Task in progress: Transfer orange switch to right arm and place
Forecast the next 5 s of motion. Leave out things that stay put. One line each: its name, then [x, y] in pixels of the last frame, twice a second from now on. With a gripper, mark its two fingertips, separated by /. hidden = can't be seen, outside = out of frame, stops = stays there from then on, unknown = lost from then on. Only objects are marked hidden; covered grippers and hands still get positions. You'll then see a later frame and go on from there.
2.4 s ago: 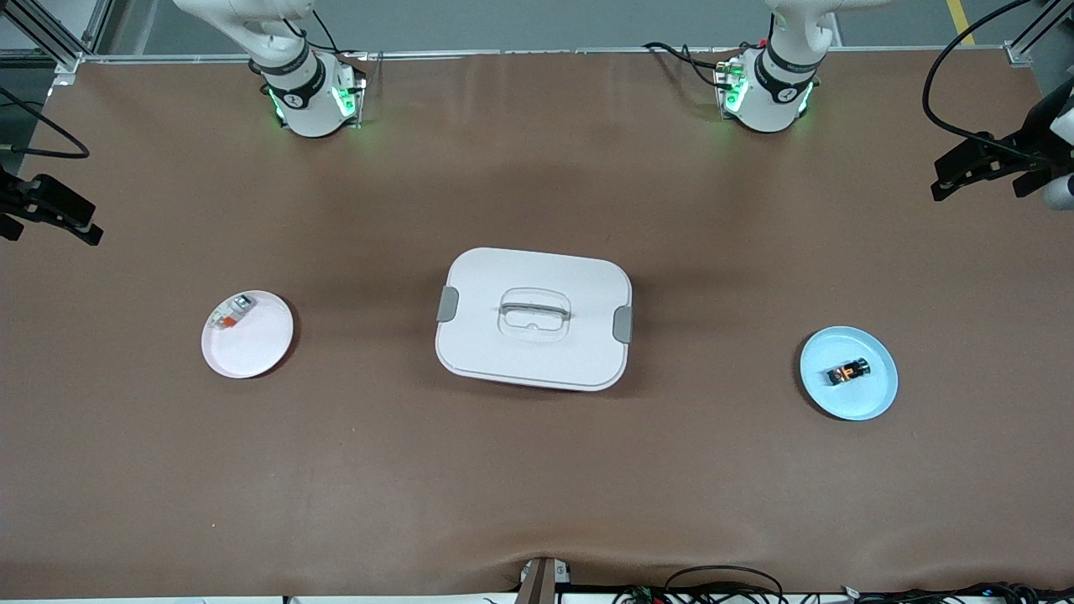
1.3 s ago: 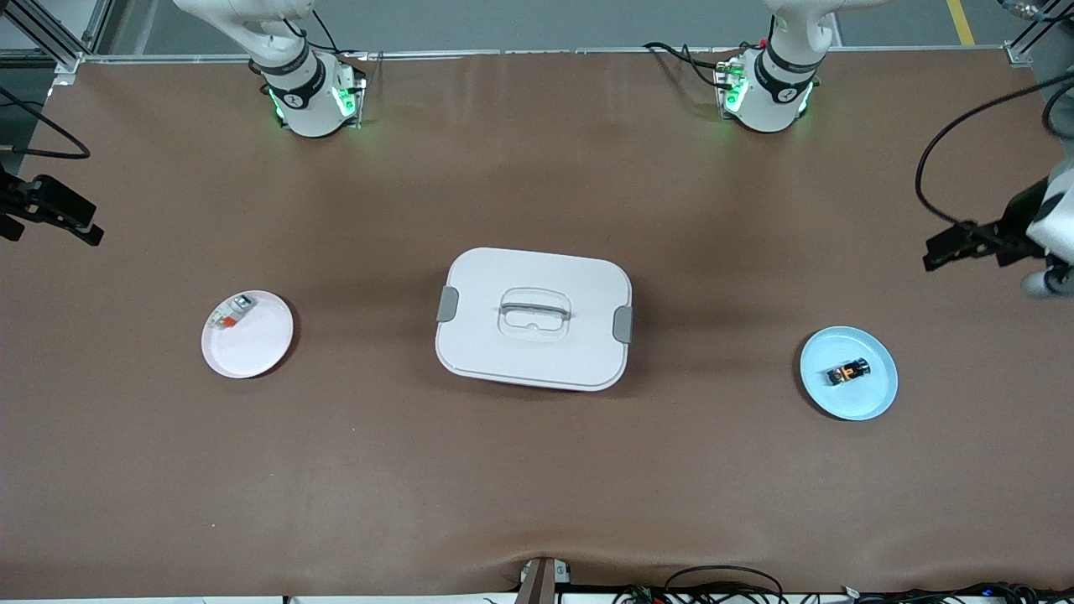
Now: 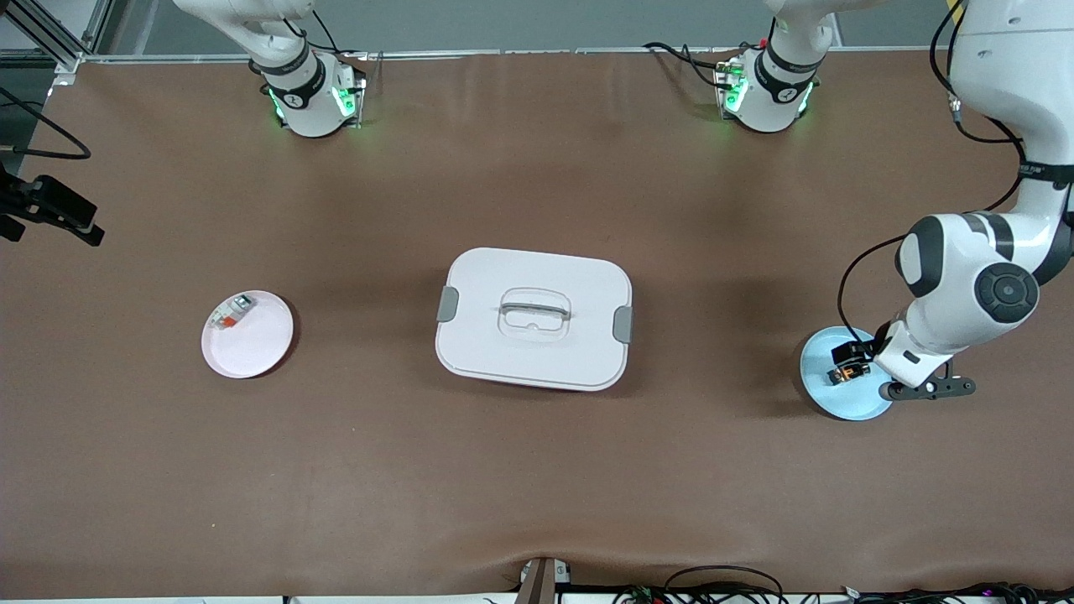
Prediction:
black and orange switch: [849, 371] [849, 371] [849, 371] [849, 371] [849, 371] [851, 374] [864, 377] [854, 363] [813, 337] [724, 307] [642, 280]
robot's left gripper: [842, 363]/[891, 359] [838, 369]/[885, 364] [833, 376]/[878, 369] [831, 377]/[874, 367] [833, 378]/[876, 368] [836, 379]/[868, 371] [856, 389]/[891, 381] [858, 372]/[898, 364] [801, 347]/[839, 336] [701, 318]/[733, 301] [629, 285]/[657, 263]
robot's right gripper: [24, 235]/[97, 239] [24, 235]/[97, 239] [24, 235]/[97, 239] [24, 235]/[97, 239] [24, 235]/[98, 240] [38, 237]/[111, 239] [76, 237]/[150, 236] [178, 214]/[242, 212] [282, 215]/[338, 205] [389, 235]/[438, 226] [458, 237]/[495, 229]

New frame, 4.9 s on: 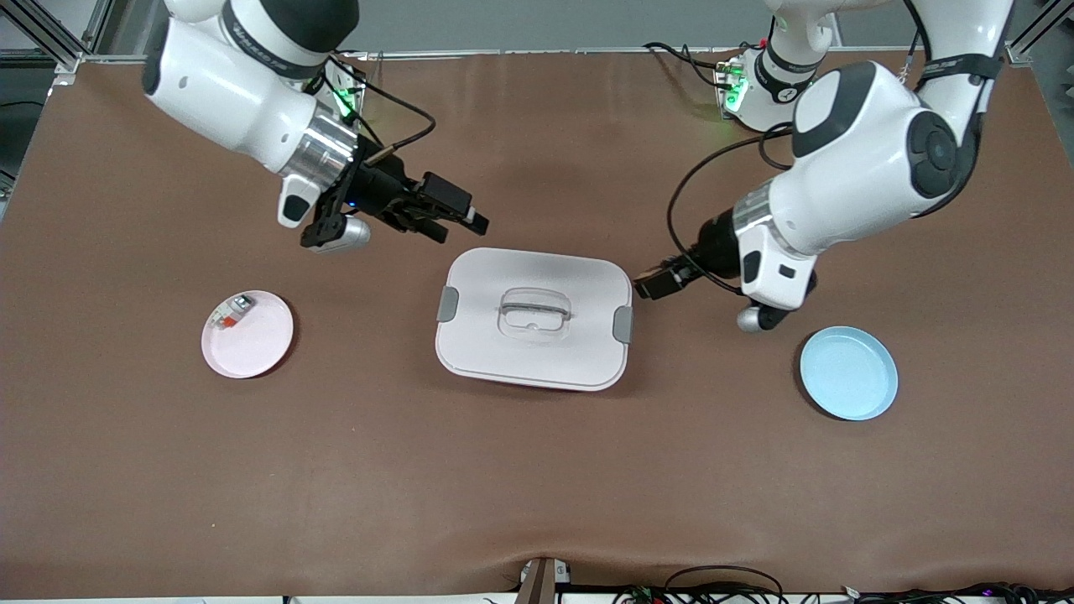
black and orange switch: [651, 282] [600, 272] [549, 262] [532, 253] [528, 251] [525, 249] [524, 248] [524, 248] [515, 248] [426, 251] [306, 272]
robot's left gripper: [643, 290]/[671, 270] [567, 270]/[592, 241] [541, 270]/[561, 235] [528, 265]/[545, 227] [522, 261]/[539, 224] [520, 259]/[537, 222] [519, 259]/[536, 222] [518, 261]/[538, 220] [557, 285]/[581, 237] [663, 312]/[694, 271] [801, 314]/[843, 280]
robot's right gripper: [446, 238]/[484, 230] [496, 236]/[533, 227] [501, 243]/[538, 235] [517, 253]/[555, 248] [518, 253]/[556, 249] [522, 254]/[556, 250] [533, 257]/[549, 255] [533, 257]/[549, 255] [522, 253]/[539, 252] [424, 253]/[445, 249] [299, 274]/[320, 262]

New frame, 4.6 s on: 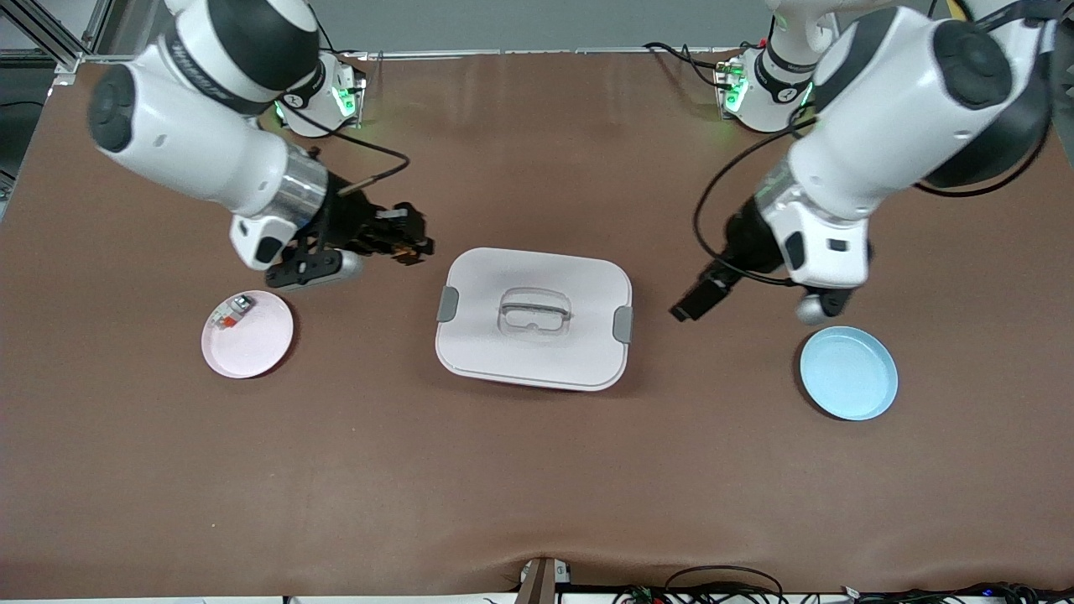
black and orange switch: [414, 252] [292, 274] [184, 297] [160, 317] [166, 326] [195, 327] [223, 329] [244, 331] [257, 332] stops
robot's left gripper: [678, 313]/[710, 273] [811, 313]/[855, 280] [884, 303]/[942, 278] [944, 254]/[1020, 242] [951, 216]/[1030, 213] [942, 214]/[1021, 211] [947, 214]/[1025, 210] [939, 212]/[1015, 210] stops
robot's right gripper: [410, 254]/[431, 249] [285, 277]/[307, 265] [174, 307]/[195, 290] [144, 335]/[160, 314] [170, 341]/[183, 321] [207, 330]/[216, 311] [229, 336]/[235, 317] [252, 335]/[257, 317] [260, 336]/[264, 319] [265, 335]/[269, 318] [262, 345]/[268, 320]

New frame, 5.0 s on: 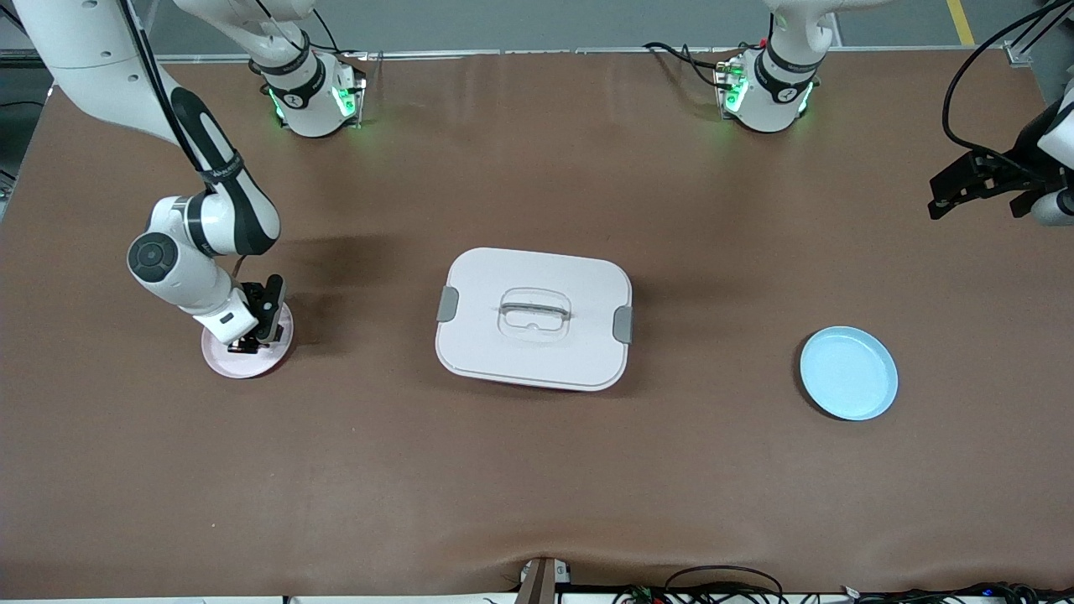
robot's left gripper: [935, 213]/[1010, 211] [933, 212]/[1008, 210] [933, 212]/[1008, 210] [931, 209]/[1005, 208] [928, 207]/[1002, 206] [922, 205]/[995, 204] [918, 193]/[993, 193] [920, 190]/[996, 190] stops
robot's right gripper: [262, 345]/[268, 321] [237, 352]/[255, 310] [216, 337]/[261, 317] [199, 339]/[249, 333] [162, 333]/[216, 329] [80, 292]/[147, 289] [45, 271]/[117, 268] [42, 272]/[114, 269] [72, 275]/[142, 268] [76, 275]/[147, 267] [67, 280]/[139, 273]

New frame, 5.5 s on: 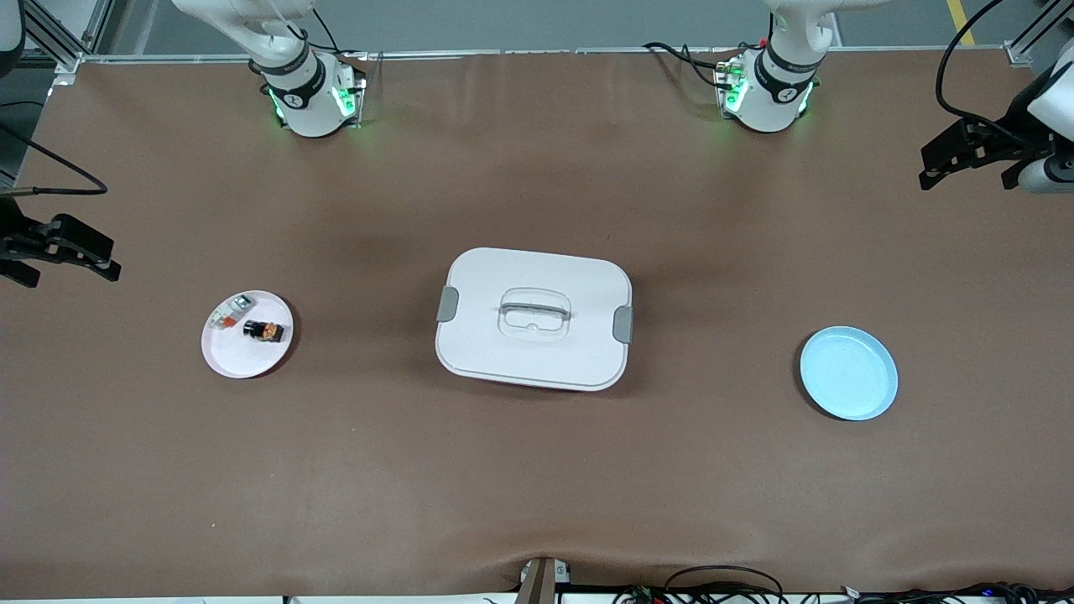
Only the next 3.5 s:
robot's left gripper: [925, 184]/[1001, 183] [925, 183]/[1001, 183] [926, 182]/[1002, 181] [927, 179]/[1004, 178] [927, 173]/[1005, 174] [928, 172]/[1006, 172] [923, 170]/[1000, 172] [910, 166]/[987, 168]
robot's right gripper: [40, 280]/[115, 275] [45, 279]/[120, 273] [59, 270]/[130, 266] [58, 254]/[129, 251] [52, 251]/[123, 249] stops

